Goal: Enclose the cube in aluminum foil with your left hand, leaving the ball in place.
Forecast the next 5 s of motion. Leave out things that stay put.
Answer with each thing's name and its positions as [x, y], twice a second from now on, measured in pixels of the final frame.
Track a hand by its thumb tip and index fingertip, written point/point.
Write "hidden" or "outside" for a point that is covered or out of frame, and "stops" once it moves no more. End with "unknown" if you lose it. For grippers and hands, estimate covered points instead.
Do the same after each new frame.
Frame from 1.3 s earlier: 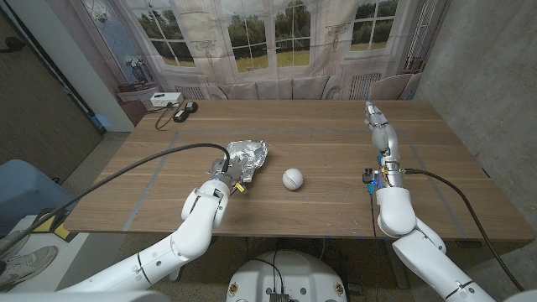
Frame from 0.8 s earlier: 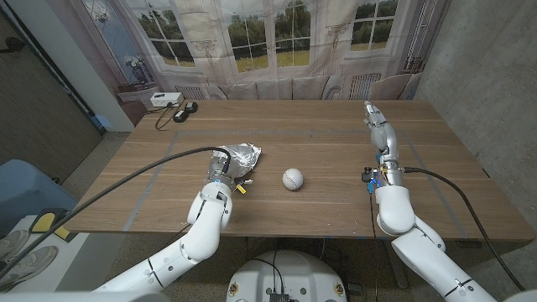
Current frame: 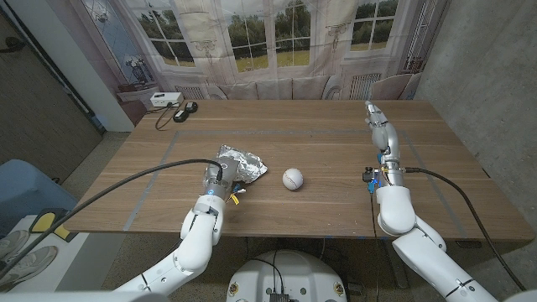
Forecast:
left robot hand: [244, 184]/[236, 167] [238, 175]/[236, 159] [241, 173]/[237, 156] [244, 170]/[239, 154] [248, 168]/[241, 151] [248, 156]/[236, 137] [248, 163]/[236, 145] [248, 175]/[237, 158] [241, 174]/[235, 160] stops

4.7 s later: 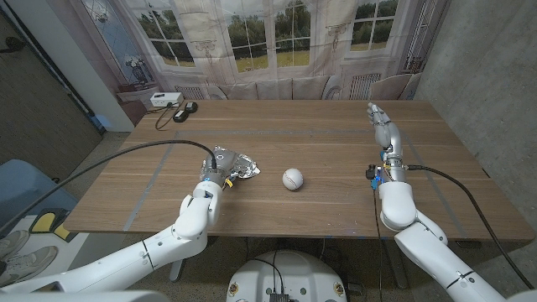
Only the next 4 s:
left robot hand: [239, 173]/[237, 159] [240, 176]/[237, 160] [241, 178]/[237, 160] [245, 175]/[238, 160] [248, 167]/[239, 152] [243, 163]/[240, 139] [244, 145]/[237, 129] [239, 128]/[232, 119] [224, 115]/[227, 107]

